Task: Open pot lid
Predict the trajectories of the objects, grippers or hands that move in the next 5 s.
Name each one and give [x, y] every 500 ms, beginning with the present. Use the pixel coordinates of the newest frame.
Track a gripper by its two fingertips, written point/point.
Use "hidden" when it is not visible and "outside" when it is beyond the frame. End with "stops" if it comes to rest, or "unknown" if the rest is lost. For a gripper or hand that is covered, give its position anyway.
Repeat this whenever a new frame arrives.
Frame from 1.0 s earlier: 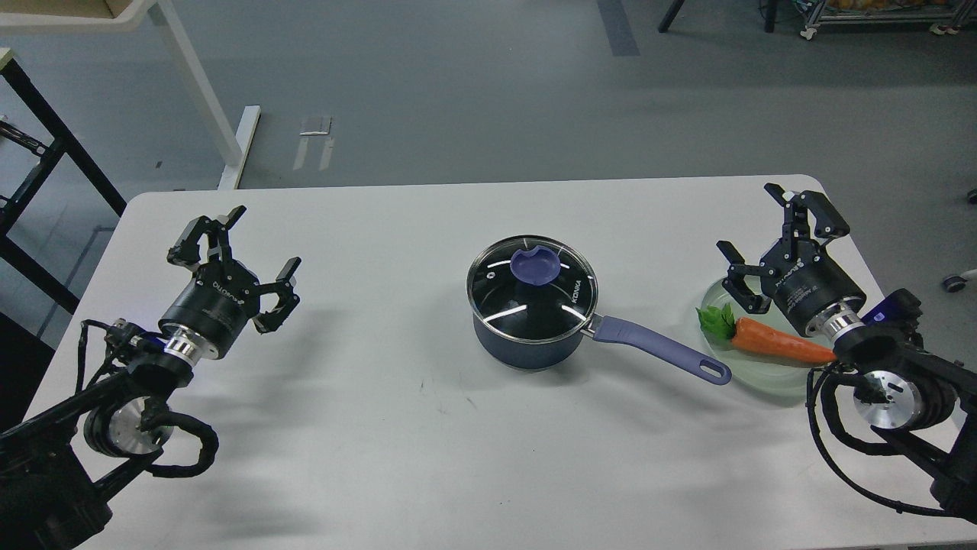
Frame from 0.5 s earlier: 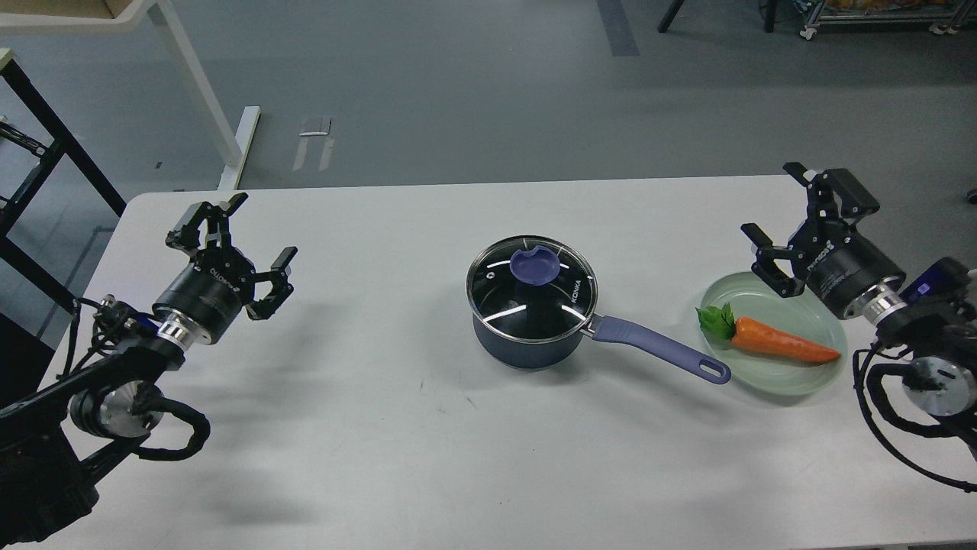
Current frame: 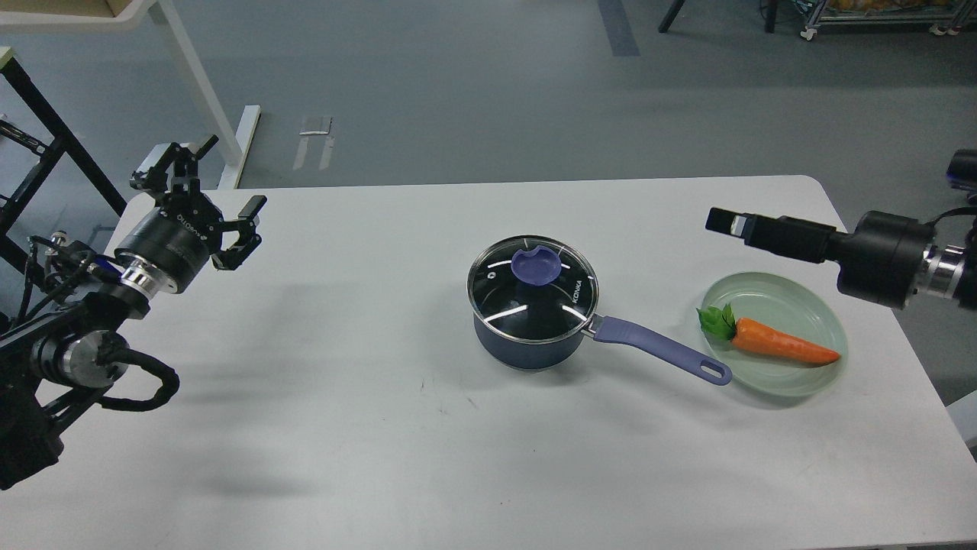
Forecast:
glass lid with blue knob: [531, 289] [531, 289] [531, 289] [531, 289] [530, 290] [530, 290] [530, 290] [530, 290] [535, 289] [450, 245] [298, 296]
robot's left gripper: [208, 139]/[255, 193] [219, 136]/[263, 192] [225, 133]/[270, 190] [244, 134]/[284, 193] [392, 157]/[369, 180] [533, 263]/[502, 211] [566, 292]/[538, 238] [557, 299]/[528, 249] [557, 280]/[546, 261] [479, 229]/[466, 209] [297, 284]/[281, 265]
robot's right gripper: [710, 218]/[738, 223] [647, 360]/[671, 310] [645, 372]/[658, 341] [654, 364]/[660, 348] stops

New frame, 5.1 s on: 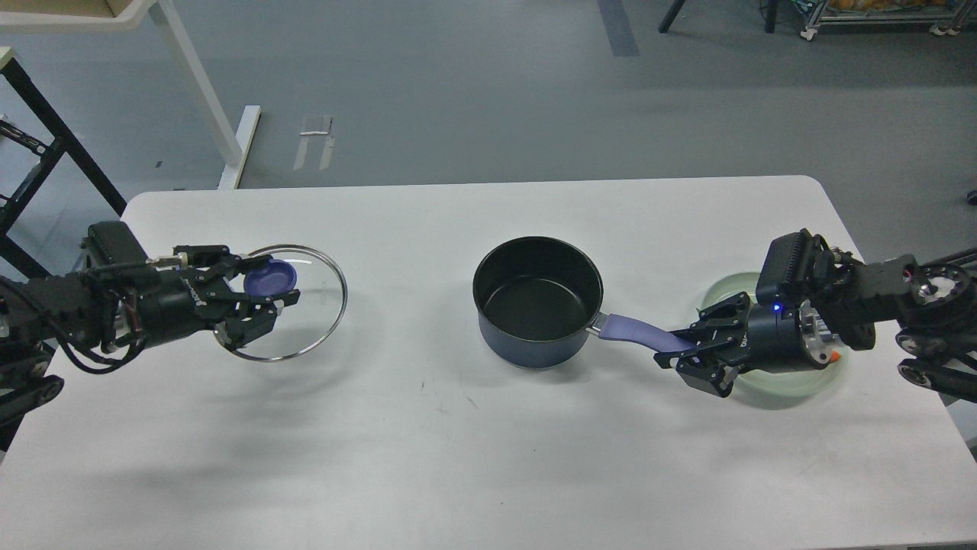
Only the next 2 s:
glass lid with blue knob: [281, 302] [244, 356] [244, 364] stops
robot's left gripper: [289, 294]/[274, 274] [255, 341]/[237, 322] [259, 355]/[226, 325] [267, 342]/[225, 307] [248, 126]/[239, 173]
robot's right gripper: [659, 360]/[665, 346] [661, 359]/[668, 345] [660, 360]/[667, 346] [660, 360]/[667, 345] [661, 375]/[684, 324]

